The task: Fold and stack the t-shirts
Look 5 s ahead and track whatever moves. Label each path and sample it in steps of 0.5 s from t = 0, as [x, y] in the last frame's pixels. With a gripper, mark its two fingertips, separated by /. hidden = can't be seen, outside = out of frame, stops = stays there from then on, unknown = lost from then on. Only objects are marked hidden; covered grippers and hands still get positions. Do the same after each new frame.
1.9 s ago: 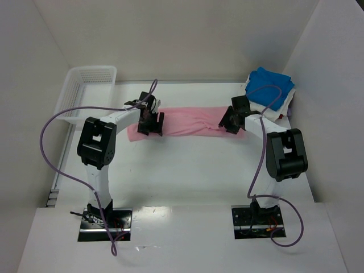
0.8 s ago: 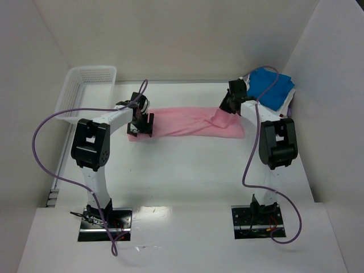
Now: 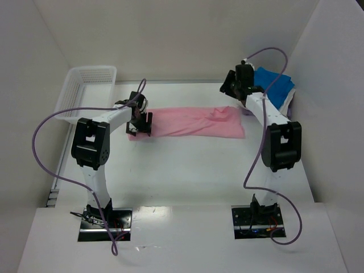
pink t-shirt: [186, 123] [186, 123] [186, 123] [186, 123] [186, 123] [186, 123] [187, 130] [187, 139] [187, 147] [181, 147] [172, 142]
left gripper: [150, 136]/[135, 136] [156, 113]/[140, 113] [168, 120]/[153, 119] [166, 122]/[152, 120] [161, 125]/[151, 118] [152, 127]/[144, 121] [157, 141]/[150, 134] [165, 156]/[155, 147] [172, 170]/[160, 161] [175, 175]/[162, 166] [176, 177]/[163, 168]
right gripper: [220, 90]/[226, 95] [224, 118]/[226, 119] [221, 122]/[222, 124] [217, 109]/[220, 111] [214, 105]/[222, 109] [216, 95]/[226, 100] [217, 100]/[226, 104] [211, 109]/[223, 114] [206, 119]/[219, 123] [191, 116]/[205, 120] [170, 109]/[183, 111]

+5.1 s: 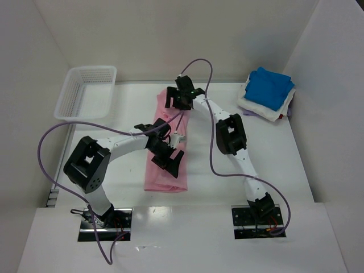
pink t-shirt: [170, 141] [170, 141] [170, 141] [170, 141] [170, 141] [171, 141] [172, 142] [173, 142] [175, 142] [176, 142] [176, 137]
left gripper: [176, 177]/[163, 168] [169, 148]/[161, 148] [162, 165]/[152, 164] [160, 166]/[142, 170] [159, 165]/[142, 169] [160, 168]/[143, 174] [160, 173]/[143, 180] [161, 177]/[146, 184] [163, 181]/[150, 186] [165, 185]/[155, 188] [164, 176]/[157, 178]
right gripper: [166, 107]/[179, 110] [184, 89]/[196, 92] [187, 149]/[204, 152] [173, 172]/[190, 172] [177, 180]/[190, 180] [183, 182]/[192, 182] [190, 182]/[194, 183] [194, 182]/[196, 183] [196, 182]/[199, 183] [198, 182]/[201, 183] [198, 171]/[201, 172]

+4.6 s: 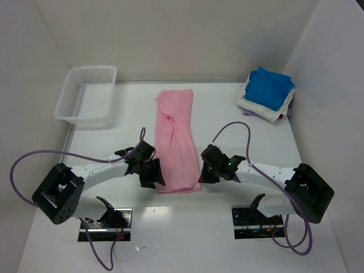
pink t-shirt: [176, 142] [176, 135] [176, 129] [176, 125] [177, 120] stops
left gripper: [165, 185]/[156, 188] [163, 174]/[157, 176] [162, 163]/[158, 163] [158, 141]/[156, 141] [161, 130]/[159, 130] [162, 122]/[159, 123] [162, 115]/[150, 120] [173, 116]/[163, 118] [177, 126]/[174, 126] [173, 114]/[171, 115] [168, 113]/[159, 114]
right gripper: [198, 182]/[201, 183] [198, 168]/[201, 169] [198, 154]/[201, 156] [195, 134]/[198, 135] [190, 120]/[192, 121] [191, 116]/[194, 117] [186, 112]/[195, 115] [188, 107]/[194, 109] [189, 114]/[193, 115] [189, 113]/[193, 115] [194, 113]/[200, 116]

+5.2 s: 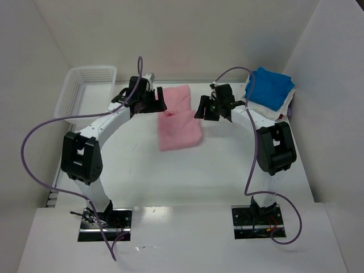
pink t-shirt: [177, 119] [177, 119] [177, 119] [177, 119] [177, 119] [177, 119] [177, 119] [176, 119] [175, 121] [173, 119] [171, 114]
left gripper: [167, 110]/[155, 112] [169, 136]/[165, 137] [166, 129]/[163, 130] [163, 124]/[160, 124] [165, 122]/[155, 124] [169, 137]/[156, 140] [169, 145]/[159, 147] [166, 148]/[162, 148] [163, 146]/[160, 146] [158, 137]/[156, 137] [155, 117]/[153, 117]
right gripper: [195, 118]/[204, 119] [198, 129]/[201, 130] [194, 128]/[197, 129] [190, 127]/[193, 127] [195, 125]/[203, 126] [199, 135]/[209, 137] [195, 139]/[203, 140] [196, 141]/[199, 141] [197, 137]/[200, 138] [195, 125]/[198, 126] [185, 101]/[188, 102]

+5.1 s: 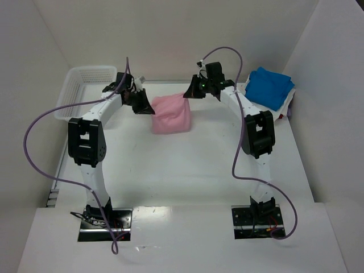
left gripper: [155, 114]/[153, 114] [153, 97]/[146, 100] [161, 99]/[156, 101] [166, 99]/[163, 100] [166, 91]/[163, 92] [166, 96]/[162, 96] [165, 107]/[162, 108] [160, 108]/[157, 109] [153, 103]/[150, 105] [156, 100]/[146, 102] [157, 104]/[143, 107]
right gripper: [183, 97]/[186, 98] [180, 92]/[188, 95] [182, 89]/[190, 92] [187, 82]/[191, 83] [179, 96]/[182, 97] [182, 102]/[185, 102] [186, 102]/[188, 102] [186, 101]/[188, 102] [187, 97]/[191, 98] [190, 96]/[198, 98] [185, 107]/[196, 111]

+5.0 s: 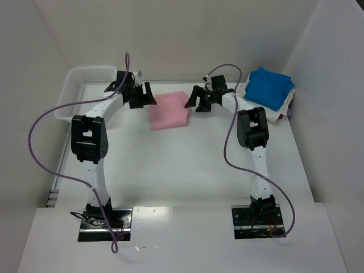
pink t-shirt: [169, 110] [169, 110] [168, 110] [166, 111] [168, 110] [191, 99] [220, 90] [241, 84] [259, 79] [264, 88] [265, 92]
left gripper: [157, 104]/[143, 107] [156, 109]/[142, 112] [155, 110]/[141, 113] [151, 111]/[137, 114] [146, 111]/[133, 114] [145, 110]/[131, 113] [144, 110]/[131, 113] [145, 111]/[133, 113] stops
right gripper: [185, 107]/[196, 111] [175, 107]/[189, 111] [173, 107]/[187, 111] [172, 108]/[183, 109] [177, 108]/[180, 108] [201, 91]/[203, 92] [226, 81]/[229, 83] [247, 75]/[250, 76] [268, 71]/[270, 73] [275, 81]/[280, 84] [269, 78]/[278, 83]

